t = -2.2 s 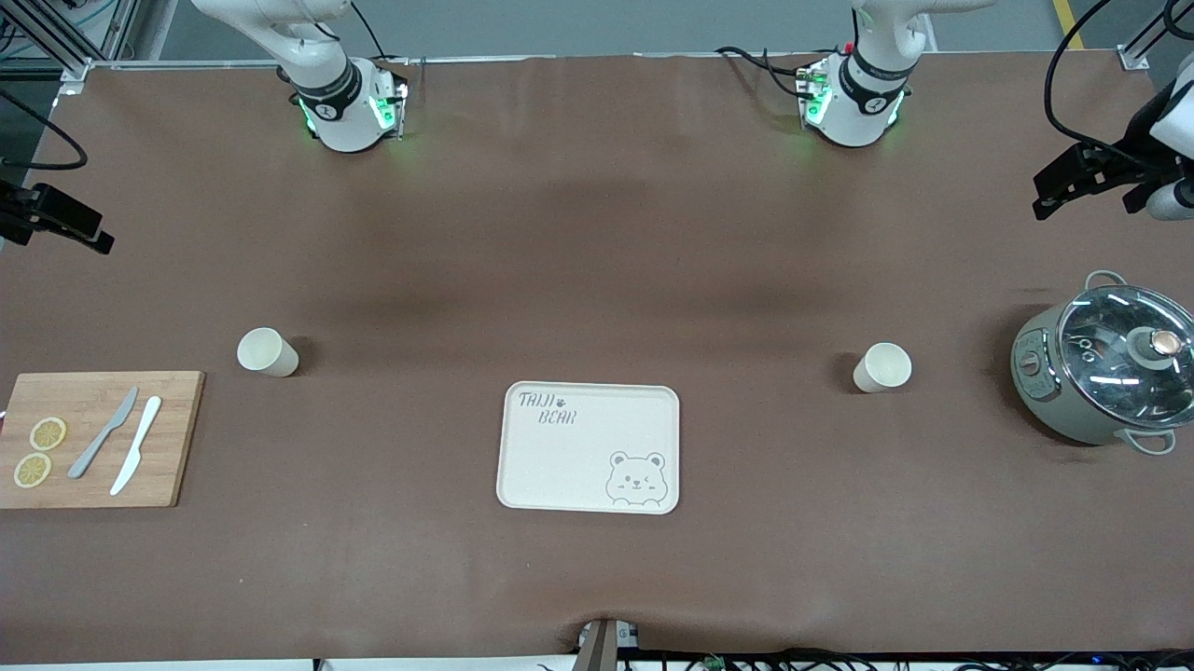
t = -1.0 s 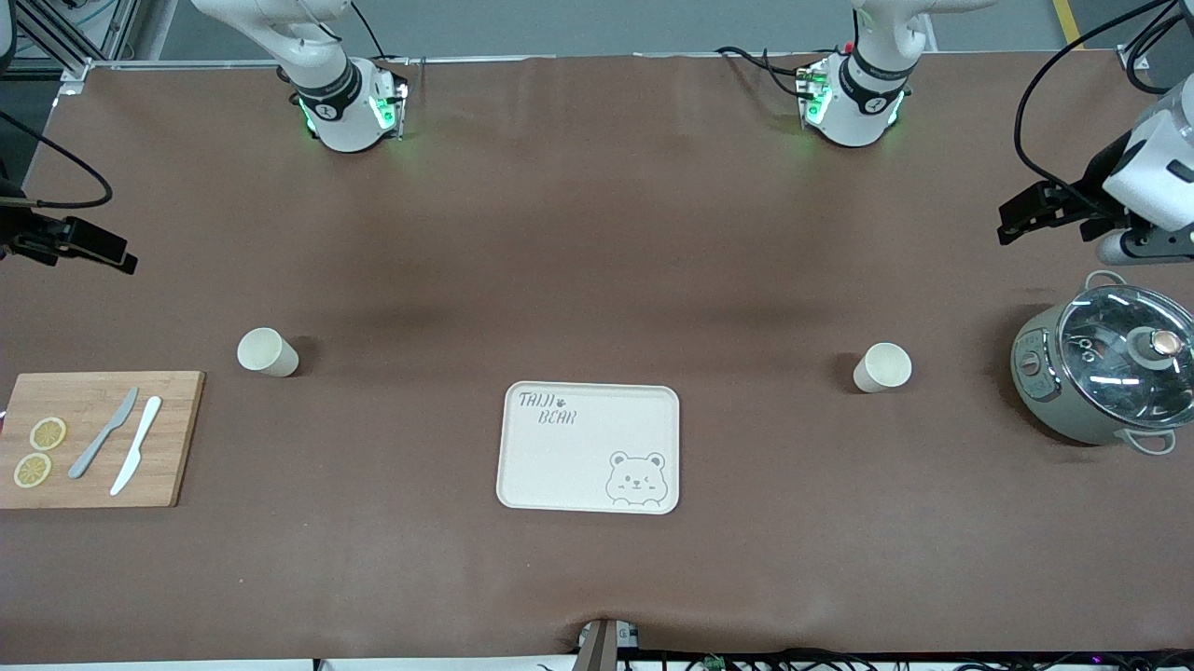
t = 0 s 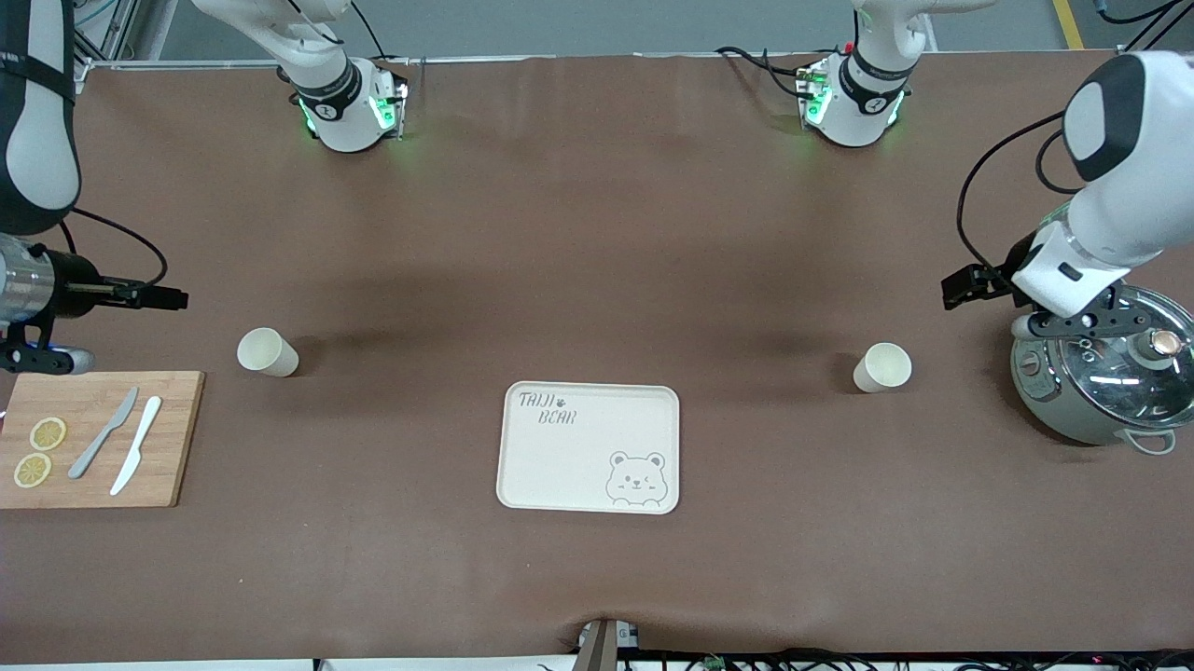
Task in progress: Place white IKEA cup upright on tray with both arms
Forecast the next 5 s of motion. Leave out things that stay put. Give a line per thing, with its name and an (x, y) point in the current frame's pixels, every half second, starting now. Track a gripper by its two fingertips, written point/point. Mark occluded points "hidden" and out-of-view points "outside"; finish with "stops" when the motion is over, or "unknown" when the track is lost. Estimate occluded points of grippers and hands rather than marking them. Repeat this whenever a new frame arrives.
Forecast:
white cup: (267, 352) (267, 352) (267, 352) (267, 352) (267, 352) (268, 352) (271, 350) (251, 353) (249, 363) (311, 378) (419, 395)
white cup: (882, 367) (882, 367) (882, 367) (882, 367) (877, 376) (846, 391) (798, 406) (717, 432) (666, 432) (647, 427) (647, 427)
robot's left gripper: (947, 306)/(1011, 303) (913, 340)/(968, 337) (898, 351)/(940, 347) (888, 366)/(923, 363) (895, 373)/(900, 373) (882, 390)/(884, 390) (816, 405)/(818, 405) (724, 429)/(725, 428) (665, 424)/(666, 423) (656, 436)/(679, 420) (750, 457)/(802, 429)
robot's right gripper: (122, 292)/(184, 300) (161, 318)/(218, 325) (174, 311)/(230, 317) (163, 312)/(220, 319) (190, 341)/(243, 345) (217, 344)/(256, 346) (253, 347)/(256, 347) (234, 348)/(235, 348) (205, 355)/(207, 355) (296, 371)/(298, 371) (413, 387)/(414, 388)

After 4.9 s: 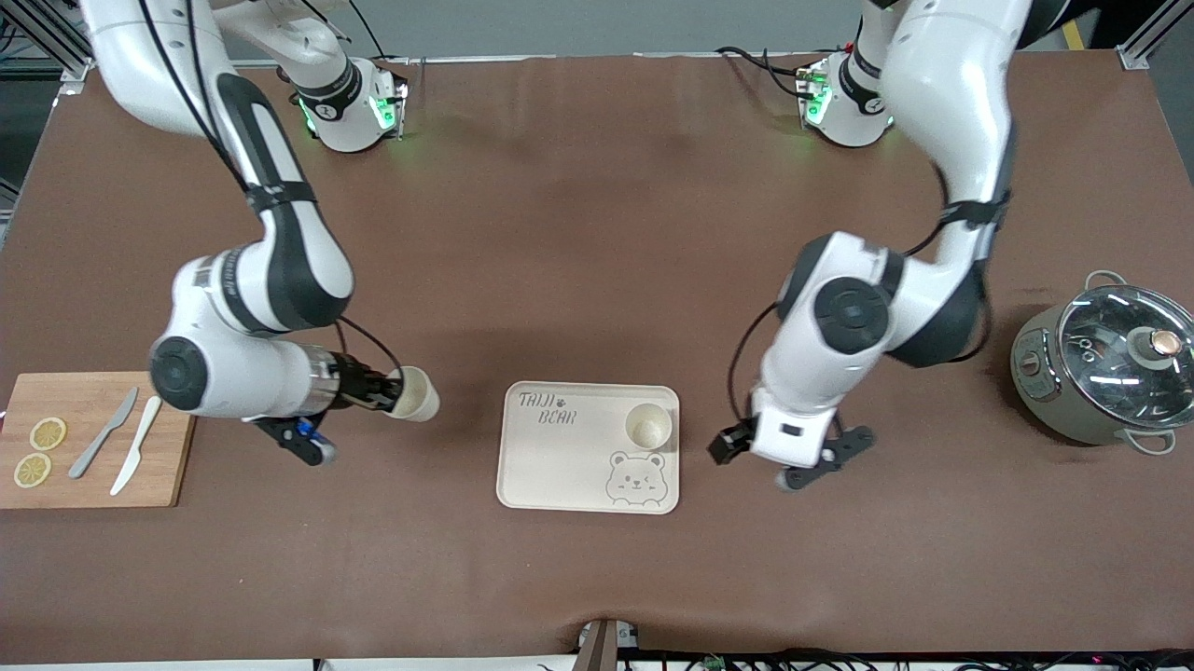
white cup: (410, 393) (468, 404) (525, 414) stops
robot's left gripper: (725, 458)/(775, 429) (913, 427)/(978, 409) (997, 372)/(1067, 352) (1041, 356)/(1112, 334) (1047, 304)/(1124, 287) (1019, 260)/(1097, 253) (1015, 235)/(1094, 228) stops
robot's right gripper: (398, 384)/(399, 385) (481, 403)/(482, 404) (521, 401)/(522, 402) (504, 386)/(530, 408) (420, 379)/(460, 418) (304, 344)/(349, 381) (210, 292)/(264, 317) (120, 245)/(182, 256) (69, 241)/(141, 240) (77, 233)/(150, 230) (73, 235)/(147, 231)

